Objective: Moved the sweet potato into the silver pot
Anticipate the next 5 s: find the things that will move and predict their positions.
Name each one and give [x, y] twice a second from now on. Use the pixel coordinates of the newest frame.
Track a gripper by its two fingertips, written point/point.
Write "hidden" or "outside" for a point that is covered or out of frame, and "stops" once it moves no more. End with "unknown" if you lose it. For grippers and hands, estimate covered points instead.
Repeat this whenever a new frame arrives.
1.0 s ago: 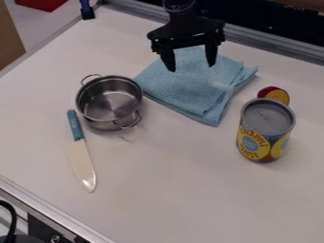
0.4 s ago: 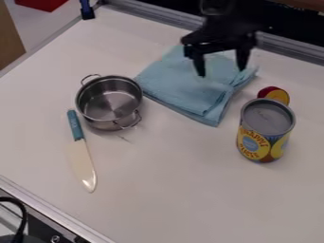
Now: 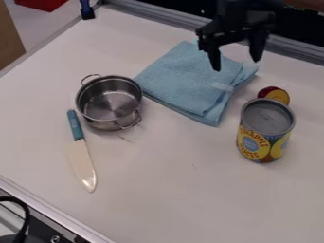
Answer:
purple and orange sweet potato half: [273, 98] [273, 98] [273, 98] [272, 99] [272, 100] [272, 88] [270, 67] [216, 48] [132, 55] [103, 81] [99, 91]
black gripper: [217, 71]/[256, 62] [256, 99]/[295, 94] [245, 97]/[280, 89] [248, 105]/[284, 100] [251, 107]/[285, 103] [252, 97]/[284, 91] [251, 78]/[283, 69] [197, 60]/[232, 51] [115, 65]/[149, 58] [88, 87]/[122, 81] [91, 83]/[127, 77]

